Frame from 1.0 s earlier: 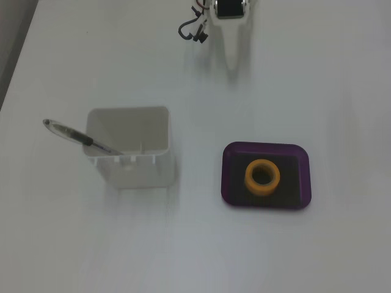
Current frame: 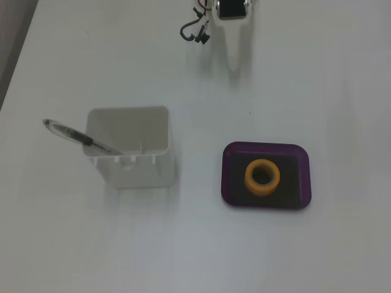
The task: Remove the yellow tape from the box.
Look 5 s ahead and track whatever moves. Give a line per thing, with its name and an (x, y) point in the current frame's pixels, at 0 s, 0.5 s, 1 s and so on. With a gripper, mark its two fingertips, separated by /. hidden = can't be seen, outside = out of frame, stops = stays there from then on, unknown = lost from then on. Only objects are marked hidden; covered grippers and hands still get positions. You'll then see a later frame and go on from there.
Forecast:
yellow tape roll: (262, 177) (262, 177) (262, 177) (263, 177) (260, 150) (257, 117) (252, 93) (243, 106) (241, 110) stops
gripper: (236, 59)/(235, 60) (266, 70)/(269, 74) (288, 132)/(293, 140) (270, 149)/(273, 157) (264, 157)/(265, 161) (267, 137)/(267, 137) (250, 82)/(250, 82) (245, 98)/(245, 98) (238, 96)/(239, 105) (236, 49)/(238, 52) (233, 66)/(234, 69)

